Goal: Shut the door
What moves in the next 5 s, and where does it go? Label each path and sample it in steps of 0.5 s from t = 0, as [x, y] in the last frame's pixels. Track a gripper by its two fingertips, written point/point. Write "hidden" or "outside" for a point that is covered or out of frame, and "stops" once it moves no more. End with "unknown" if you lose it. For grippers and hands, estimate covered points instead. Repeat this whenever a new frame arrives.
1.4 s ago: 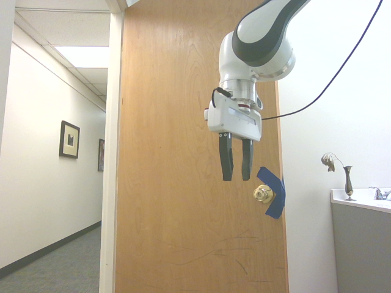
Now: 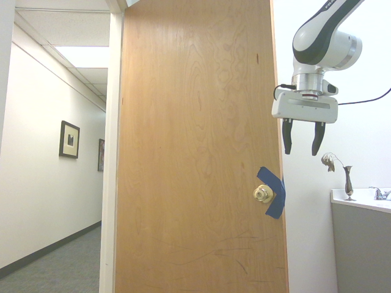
wooden door: [200, 153] [200, 153] [200, 153] [200, 153] [200, 153] [199, 153] [192, 152] [185, 152] [159, 152] [101, 152] [77, 153]
robot gripper: [288, 154]/[314, 155] [320, 160]/[349, 161] [328, 167]/[357, 167] [309, 177]/[333, 178] [265, 181]/[288, 182] [263, 179]/[287, 180] [252, 158]/[276, 160] [240, 137]/[265, 139] [188, 140]/[215, 143] [105, 148]/[133, 149] [93, 132]/[119, 133]

